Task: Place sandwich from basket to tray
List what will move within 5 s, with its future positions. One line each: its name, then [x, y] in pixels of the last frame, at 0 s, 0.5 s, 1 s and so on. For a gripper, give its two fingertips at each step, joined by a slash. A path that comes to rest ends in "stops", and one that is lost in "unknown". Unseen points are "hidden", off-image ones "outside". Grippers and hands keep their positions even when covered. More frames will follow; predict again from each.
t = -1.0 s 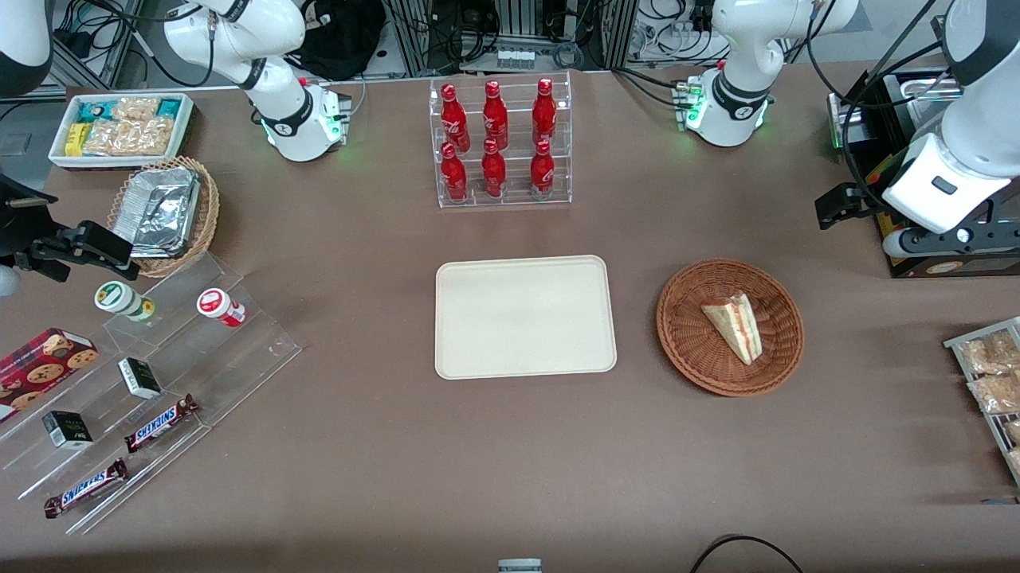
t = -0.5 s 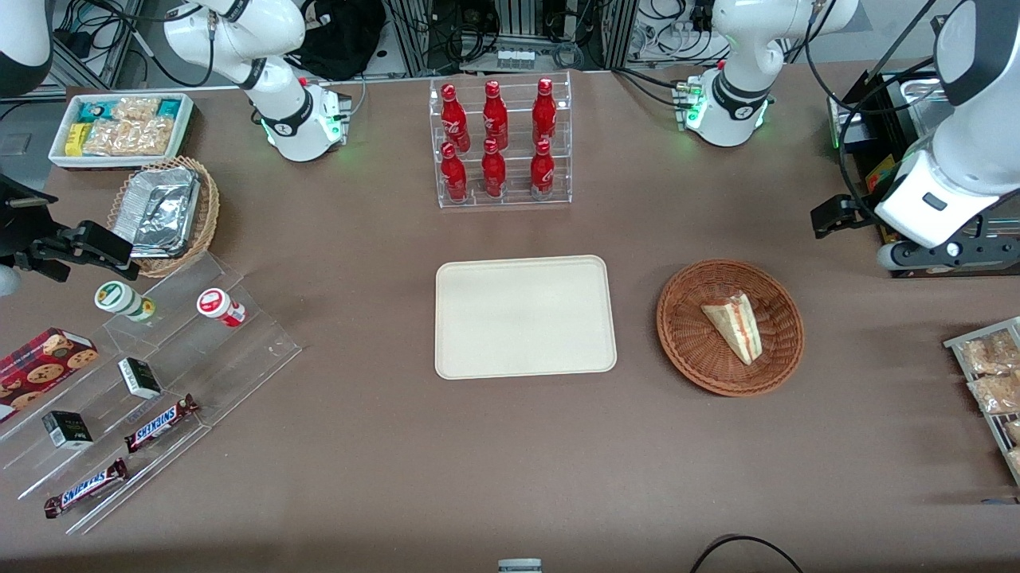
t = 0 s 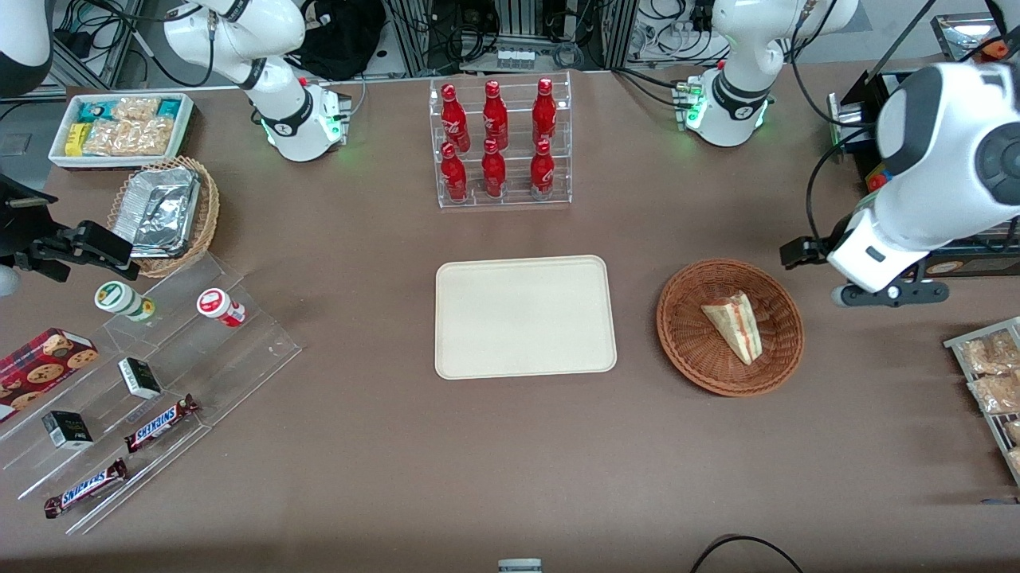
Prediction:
triangular wrapped sandwich: [735, 326] [735, 326] [735, 326] [735, 326] [735, 326] [736, 325] [732, 321] [682, 319] [618, 316] [552, 314] [534, 315]
gripper: [790, 264]/[847, 261] [761, 294]/[811, 288] [749, 304]/[789, 283] [728, 318]/[763, 294] [718, 319]/[752, 296] [726, 315]/[742, 303] [738, 302]/[744, 298] [692, 290]/[699, 288] [603, 289]/[610, 289] [546, 291]/[552, 290] [528, 294]/[534, 293]

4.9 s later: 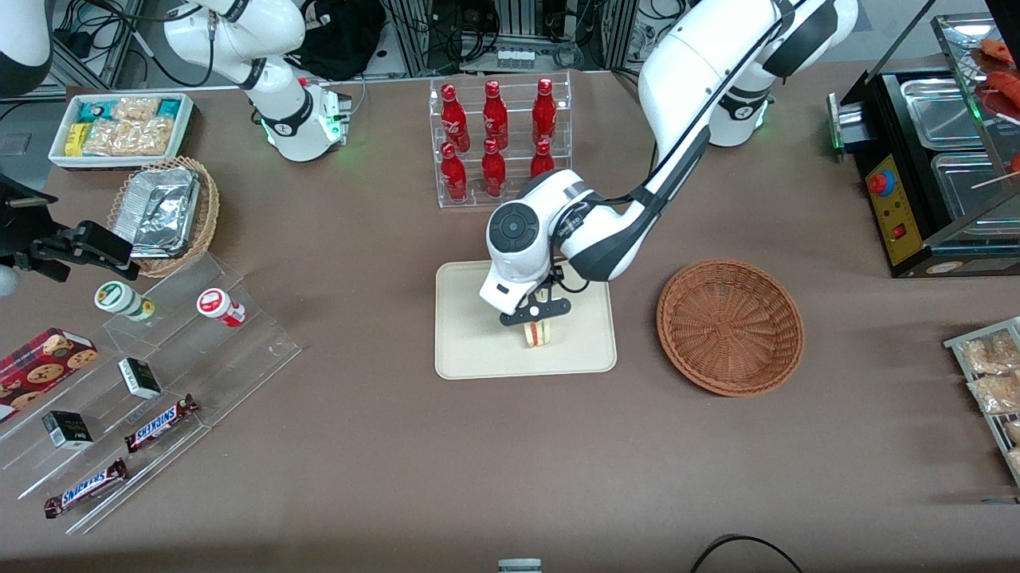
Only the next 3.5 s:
gripper: [529, 293]/[535, 291] [523, 299]/[529, 298] [511, 304]/[532, 299] [512, 297]/[557, 285] [574, 312]/[623, 301] [663, 323]/[715, 314] [752, 290]/[809, 285] [797, 244]/[858, 239]

